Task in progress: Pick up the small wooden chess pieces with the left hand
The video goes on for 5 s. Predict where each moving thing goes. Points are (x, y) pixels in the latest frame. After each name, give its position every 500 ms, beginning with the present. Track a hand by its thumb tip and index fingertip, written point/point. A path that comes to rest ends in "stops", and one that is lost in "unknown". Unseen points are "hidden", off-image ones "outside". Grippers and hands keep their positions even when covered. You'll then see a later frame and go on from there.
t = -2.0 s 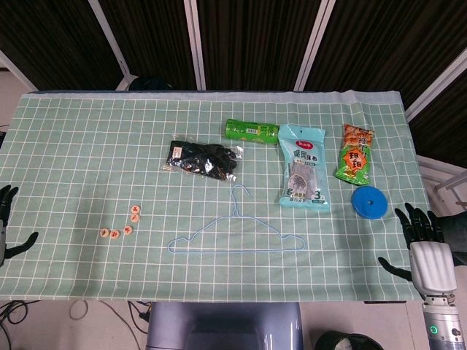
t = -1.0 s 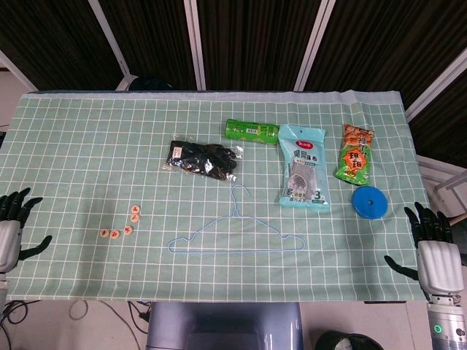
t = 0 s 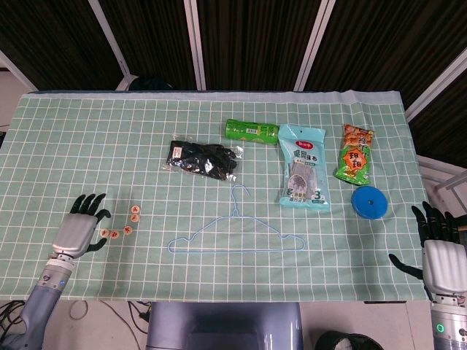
round wooden chess piece: (128, 230) (128, 230) (128, 230) (128, 230) (126, 230) (125, 229) (112, 230) (96, 230) (101, 230) stops
left robot hand: (106, 239)/(110, 217) (123, 238)/(128, 217) (129, 239)/(134, 223) (128, 237)/(131, 225) (126, 236)/(128, 224) (123, 235)/(126, 224) (111, 236)/(113, 225) (96, 236)/(97, 225) (101, 236)/(102, 225) stops

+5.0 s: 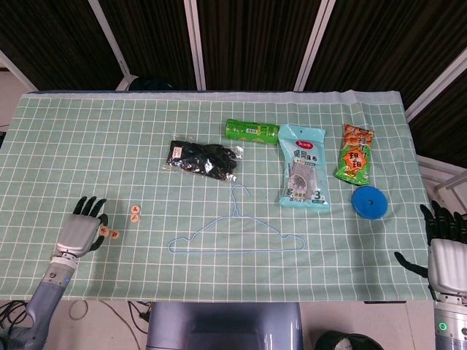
round wooden chess piece: (115, 234) (115, 234) (115, 234) (115, 234) (115, 234) (115, 234) (115, 234) (115, 234) (115, 233) (106, 230) (102, 230)
left robot hand: (103, 236)/(105, 225) (102, 236)/(104, 225) (104, 236)/(107, 224) (108, 237)/(113, 223) (112, 239)/(117, 224) (114, 240)/(119, 226) (114, 239)/(117, 227) (114, 239)/(116, 229) (114, 238)/(117, 228) (106, 235)/(109, 225) (101, 236)/(104, 225)

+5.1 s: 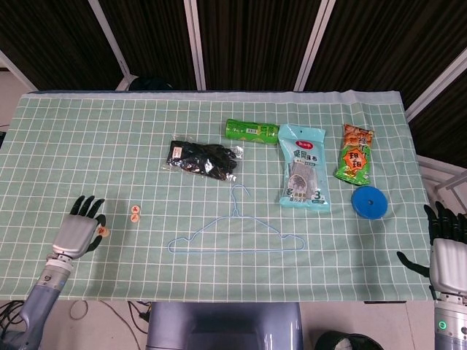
left robot hand: (101, 236)/(103, 225) (101, 236)/(104, 225) (101, 236)/(104, 225) (101, 236)/(104, 224) (103, 234)/(108, 221) (117, 227)/(123, 211) (128, 222)/(134, 204) (130, 221)/(136, 201) (132, 218)/(138, 200) (135, 217)/(139, 205) (132, 217)/(136, 206)

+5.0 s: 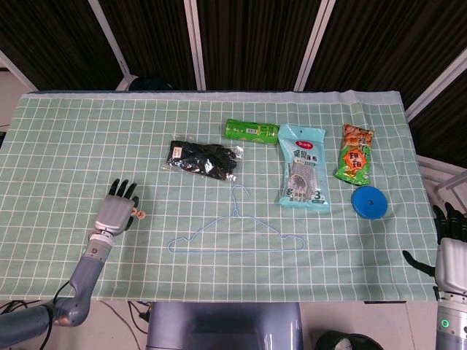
round wooden chess piece: (134, 211) (135, 212) (136, 211) (123, 216) (103, 223) (96, 229) stops
left robot hand: (132, 217)/(136, 206) (134, 216)/(137, 207) (135, 216)/(138, 206) (123, 220)/(126, 211) (104, 228)/(107, 218) (96, 234)/(99, 224) (100, 234)/(103, 224) stops

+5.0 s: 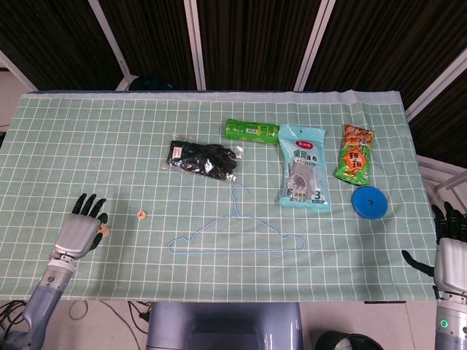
round wooden chess piece: (142, 214) (142, 214) (142, 214) (142, 214) (142, 214) (141, 214) (141, 215) (142, 215) (137, 216) (114, 222) (96, 226)
left robot hand: (101, 233)/(105, 222) (106, 231)/(111, 216) (123, 223)/(128, 206) (137, 219)/(142, 205) (139, 220)/(144, 207) (139, 220)/(144, 208) (139, 220)/(144, 209) (141, 220)/(145, 209) (136, 221)/(140, 210) (113, 227)/(117, 217) (97, 232)/(99, 221)

